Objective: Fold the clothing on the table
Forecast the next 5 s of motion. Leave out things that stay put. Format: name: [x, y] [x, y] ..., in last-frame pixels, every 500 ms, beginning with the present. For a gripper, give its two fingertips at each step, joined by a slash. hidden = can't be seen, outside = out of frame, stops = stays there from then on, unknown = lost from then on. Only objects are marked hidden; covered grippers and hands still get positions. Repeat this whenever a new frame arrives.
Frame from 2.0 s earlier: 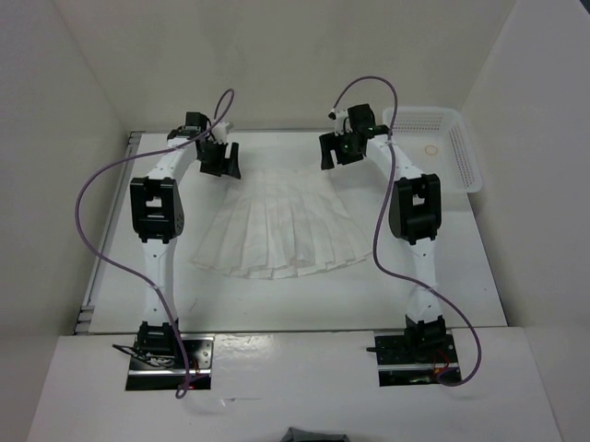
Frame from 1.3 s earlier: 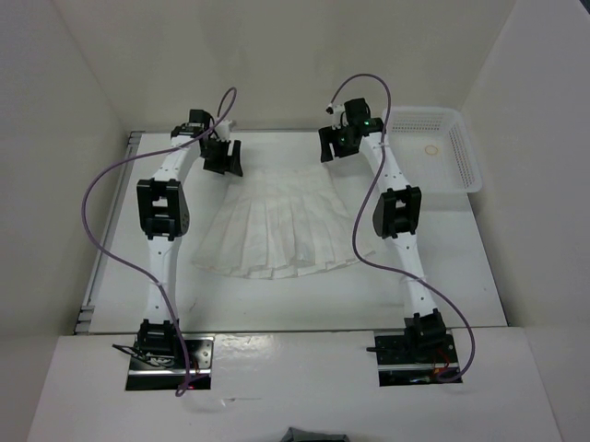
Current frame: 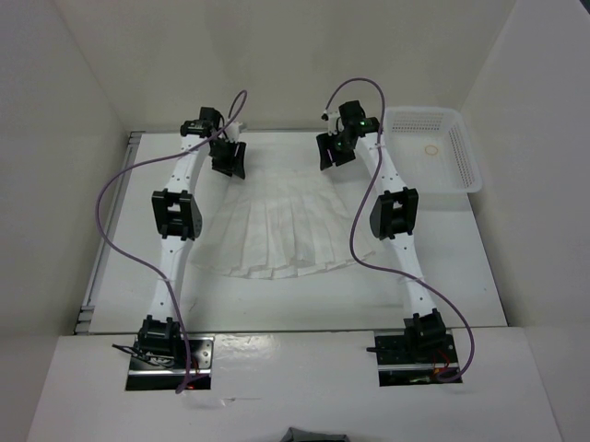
robot's left gripper: [233, 176]/[244, 178] [232, 178]/[243, 180] [217, 191]/[232, 194] [210, 191]/[227, 192] [217, 194]/[232, 194] [216, 186]/[230, 185] [215, 182]/[229, 181] [226, 181]/[239, 180] stops
robot's right gripper: [320, 170]/[334, 166] [317, 171]/[330, 167] [315, 165]/[331, 160] [325, 175]/[346, 168] [338, 185]/[356, 183] [335, 162]/[352, 161] [324, 173]/[339, 172] [321, 168]/[336, 166] [326, 168]/[341, 165] [332, 164]/[348, 161] [337, 166]/[354, 164]

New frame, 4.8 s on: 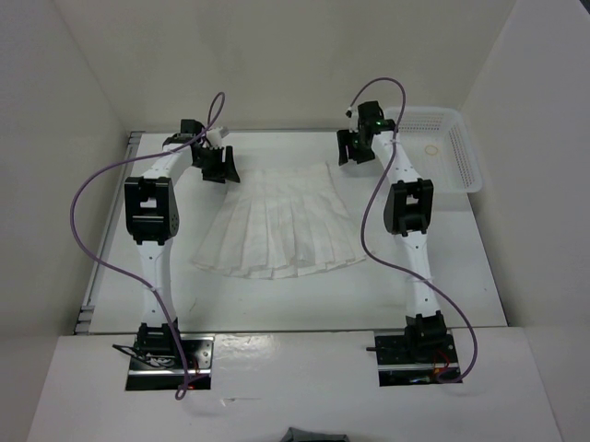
robot's left gripper: [227, 182]/[240, 181] [227, 182]/[240, 181] [228, 183]/[241, 182] [229, 183]/[241, 182] [229, 183]/[242, 183] [234, 183]/[246, 182] [238, 182]/[250, 182] [239, 178]/[251, 178] [240, 178]/[252, 179] [240, 179]/[251, 179] [239, 183]/[250, 184]
robot's right gripper: [339, 165]/[355, 163] [323, 164]/[338, 161] [309, 171]/[325, 167] [314, 171]/[330, 167] [313, 164]/[330, 160] [317, 165]/[333, 161] [321, 164]/[337, 160] [325, 163]/[340, 160] [326, 167]/[342, 164] [329, 173]/[344, 169] [315, 181]/[327, 176]

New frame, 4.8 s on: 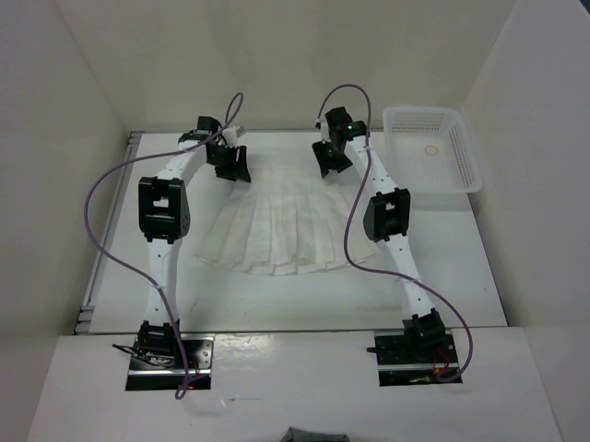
white pleated skirt: [284, 222] [278, 227] [277, 230] [274, 231] [274, 237] [297, 274] stops
robot's left gripper: [239, 181]/[251, 182] [238, 185]/[248, 186] [233, 191]/[233, 191] [226, 185]/[226, 185] [216, 198]/[216, 198] [196, 229]/[198, 232] [199, 227]/[210, 235] [233, 203]/[242, 207] [267, 198]/[275, 202] [275, 198]/[281, 202] [284, 208]/[286, 209]
robot's right gripper: [322, 177]/[336, 173] [320, 181]/[323, 179] [321, 181]/[321, 181] [321, 172]/[321, 172] [325, 183]/[325, 183] [345, 232]/[345, 232] [339, 234]/[339, 234] [344, 231]/[344, 231] stops

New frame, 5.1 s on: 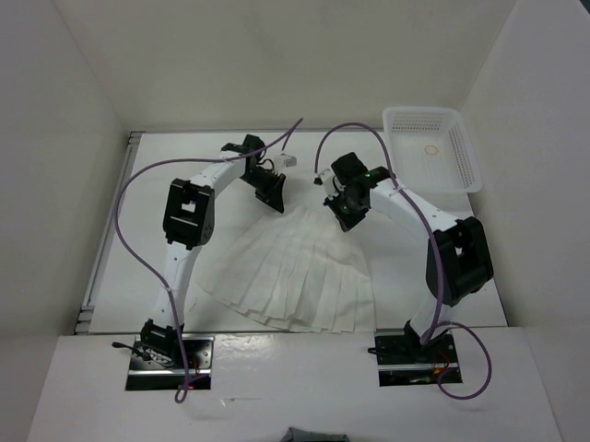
white pleated skirt: [295, 275] [292, 269] [293, 236] [286, 215] [286, 254] [284, 287] [281, 294] [281, 294] [282, 294] [280, 289] [275, 273]
robot's left gripper: [283, 212]/[283, 212] [255, 198]/[255, 198] [247, 176]/[247, 176] [239, 158]/[239, 158] [236, 209]/[236, 209] [211, 245]/[214, 252] [204, 252]/[210, 265] [212, 240]/[223, 254] [225, 245]/[234, 257] [227, 265]/[227, 265] [237, 224]/[237, 224]
robot's right gripper: [345, 229]/[345, 229] [348, 208]/[348, 208] [341, 181]/[341, 181] [337, 165]/[337, 165] [344, 203]/[344, 203] [338, 271]/[340, 257] [347, 289]/[352, 262] [343, 258]/[362, 233] [342, 255]/[362, 230] stops

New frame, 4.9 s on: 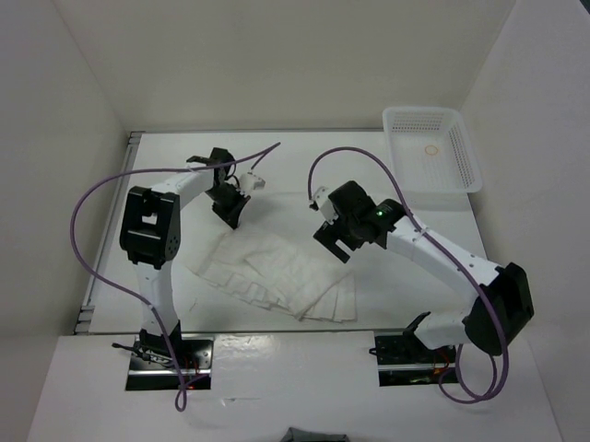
white pleated skirt: [276, 274] [271, 267] [267, 262] [267, 262] [268, 262] [272, 256] [272, 245] [272, 234] [271, 222] stops
robot's left gripper: [236, 228]/[236, 228] [233, 222]/[233, 222] [224, 225]/[224, 225] [222, 228]/[222, 228] [223, 228]/[223, 228] [222, 229]/[222, 229] [218, 227]/[218, 227] [218, 214]/[218, 214] [217, 197]/[222, 198] [187, 200]/[207, 203] [202, 222]/[218, 222]
robot's right gripper: [340, 251]/[359, 227] [333, 255]/[350, 232] [329, 262]/[342, 239] [327, 269]/[338, 248] [326, 267]/[335, 251] [326, 254]/[334, 243] [340, 228]/[341, 227] [335, 216]/[336, 214] [333, 206]/[346, 196] [338, 191]/[363, 175] [343, 210]/[368, 195]

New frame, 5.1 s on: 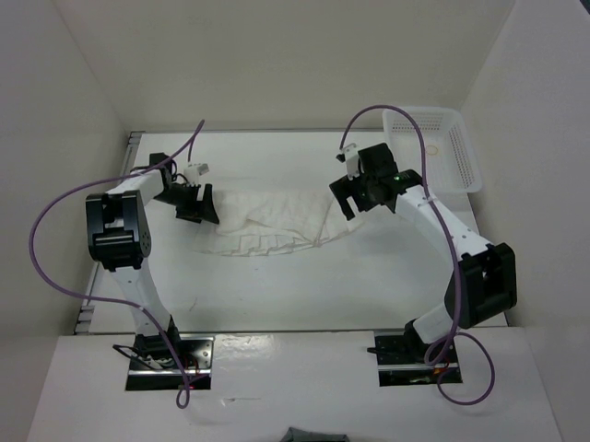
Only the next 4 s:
robot's left gripper: [203, 221]/[219, 222] [208, 222]/[218, 222] [214, 225]/[216, 225] [217, 227]/[217, 227] [214, 232]/[220, 232] [211, 222]/[223, 223] [211, 213]/[223, 214] [201, 203]/[215, 205] [204, 207]/[218, 209]
robot's right gripper: [345, 211]/[369, 196] [345, 213]/[370, 199] [345, 215]/[369, 201] [342, 219]/[367, 207] [340, 217]/[363, 211] [337, 216]/[359, 210] stops

